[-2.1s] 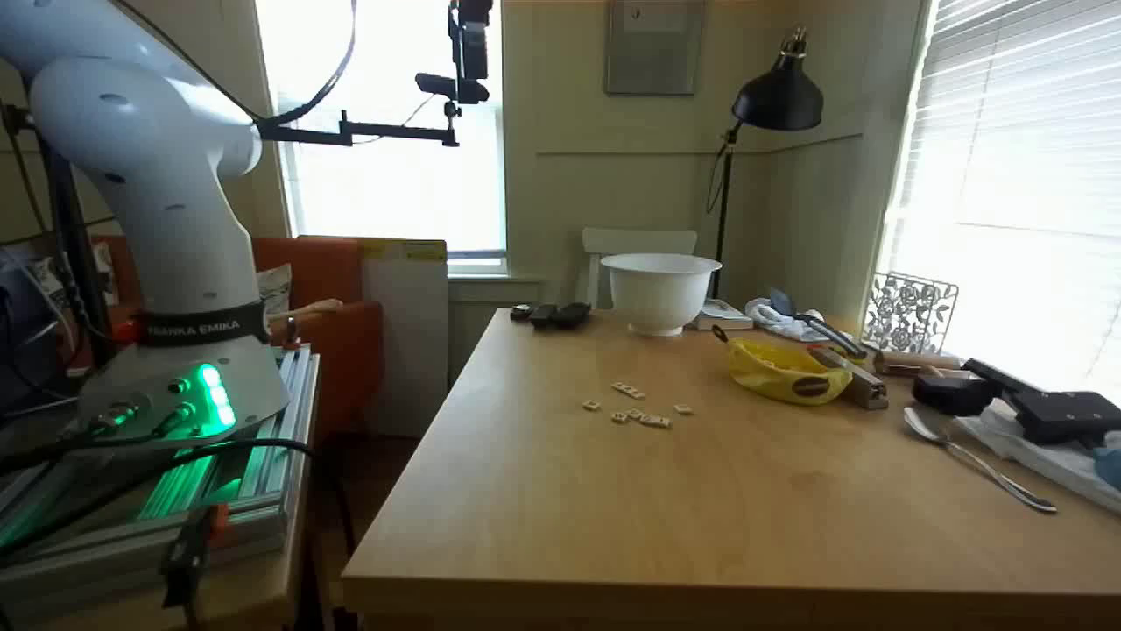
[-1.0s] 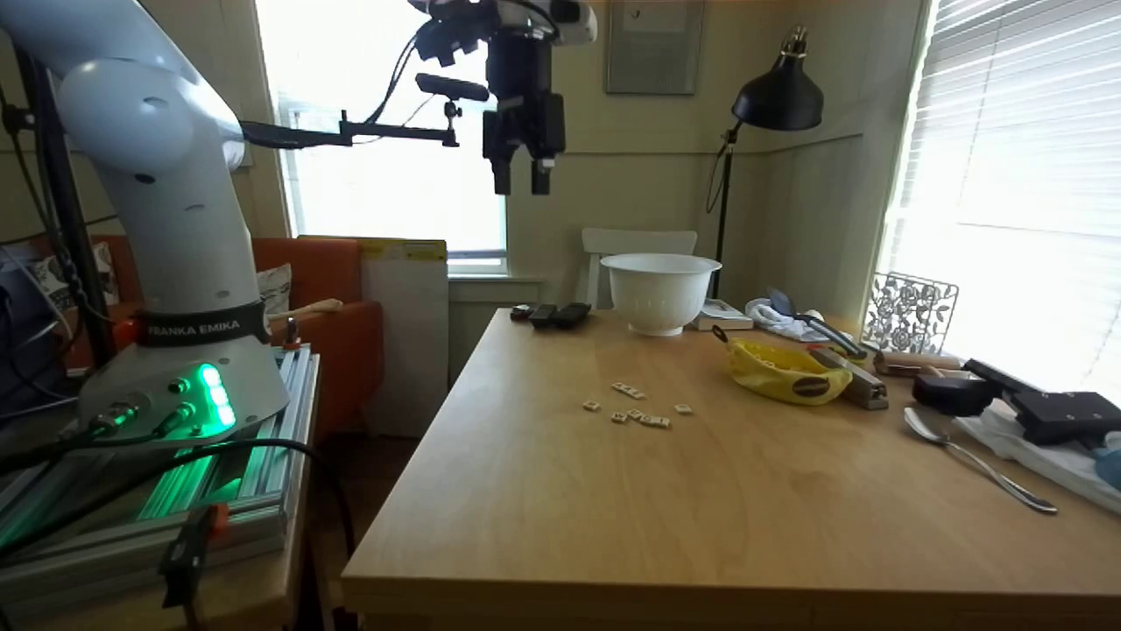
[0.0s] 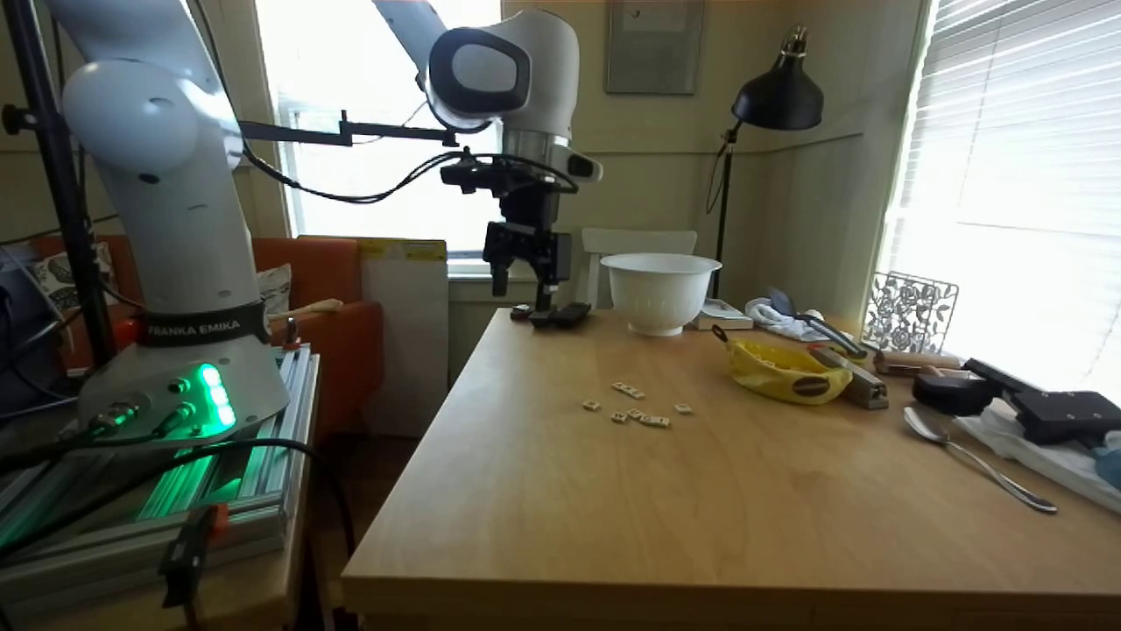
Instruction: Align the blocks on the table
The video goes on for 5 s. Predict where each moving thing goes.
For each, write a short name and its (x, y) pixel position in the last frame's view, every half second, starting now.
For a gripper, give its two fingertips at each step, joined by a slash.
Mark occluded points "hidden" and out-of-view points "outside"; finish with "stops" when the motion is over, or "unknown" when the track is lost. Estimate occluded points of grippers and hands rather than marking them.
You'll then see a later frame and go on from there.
small cream letter tile: (592, 405) (592, 405) (592, 405) (592, 405) (592, 405) (587, 398) (582, 390) (588, 388) (598, 386) stops
gripper: (543, 311)/(503, 297) (546, 314)/(508, 301) (556, 356)/(530, 345) (570, 382)/(562, 379) (582, 397)/(582, 397) (585, 399)/(585, 399) (577, 387)/(577, 387) (584, 383)/(583, 383) (596, 382)/(595, 382) stops

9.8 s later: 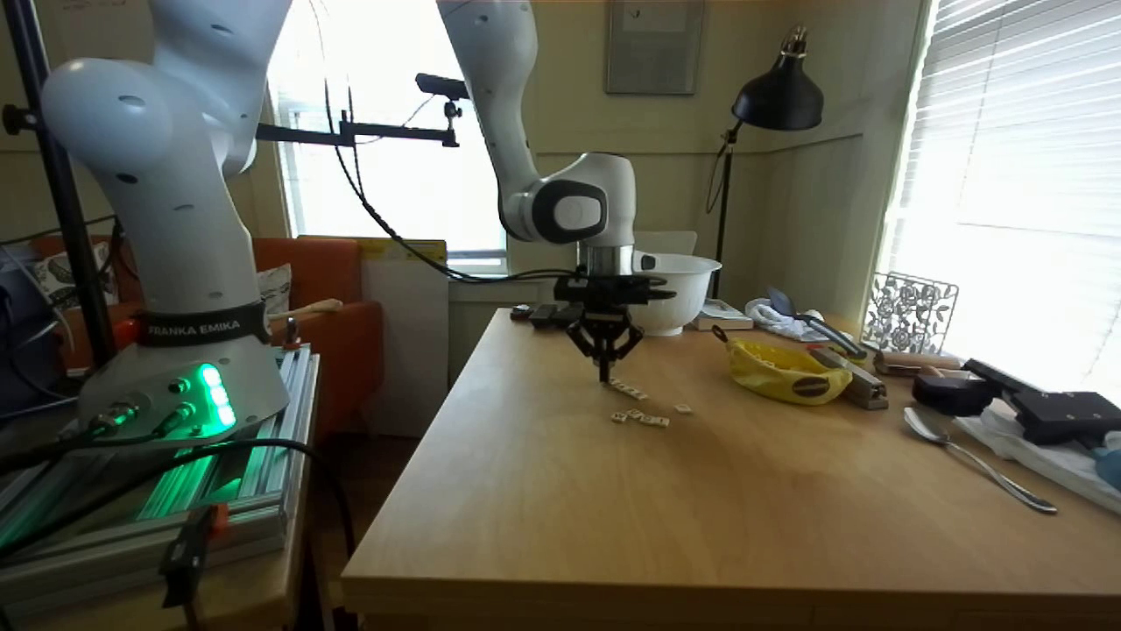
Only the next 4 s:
gripper: (606, 379)/(605, 379) (605, 380)/(605, 380) (606, 380)/(606, 380) (607, 381)/(607, 381) (608, 382)/(608, 382) (613, 382)/(612, 382) (624, 370)/(620, 370) (644, 359)/(611, 355) (655, 338)/(606, 332)

